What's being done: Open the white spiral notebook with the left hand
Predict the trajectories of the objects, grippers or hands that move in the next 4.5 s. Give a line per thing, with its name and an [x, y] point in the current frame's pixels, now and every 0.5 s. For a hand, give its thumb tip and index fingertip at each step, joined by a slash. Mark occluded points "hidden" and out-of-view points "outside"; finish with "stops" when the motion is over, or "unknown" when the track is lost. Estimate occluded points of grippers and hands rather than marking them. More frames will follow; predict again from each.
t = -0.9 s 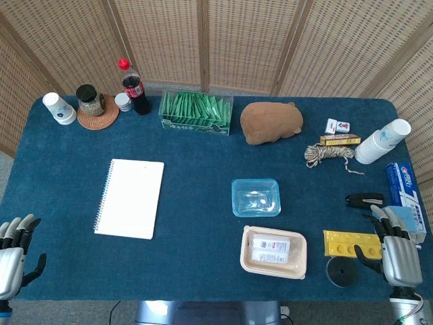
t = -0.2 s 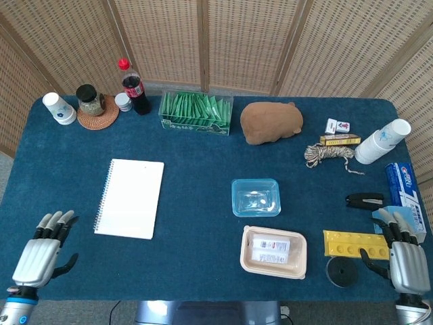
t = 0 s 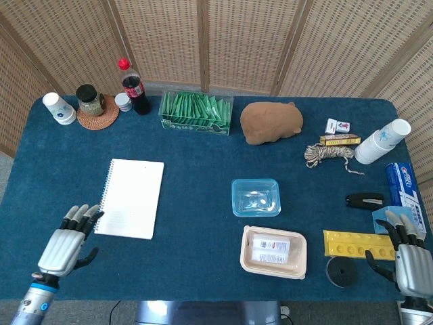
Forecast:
white spiral notebook: [131, 198] [131, 198] [131, 198] [130, 196] [129, 193] [126, 186] [109, 184] [100, 191] stops
left robot hand: [96, 248]/[103, 213] [133, 242]/[145, 210] [145, 240]/[156, 210] [149, 238]/[159, 206] [149, 230]/[156, 198] [142, 219]/[143, 186] [79, 209]/[55, 178] [12, 238]/[0, 207] [37, 243]/[22, 208] [49, 255]/[42, 217]
right robot hand: [367, 251]/[377, 221] [376, 255]/[388, 224] [385, 257]/[397, 226] [392, 258]/[405, 228] [394, 259]/[409, 229] [396, 259]/[412, 229] [397, 257]/[413, 226] [384, 250]/[396, 219] [375, 249]/[386, 218] [363, 248]/[371, 217]

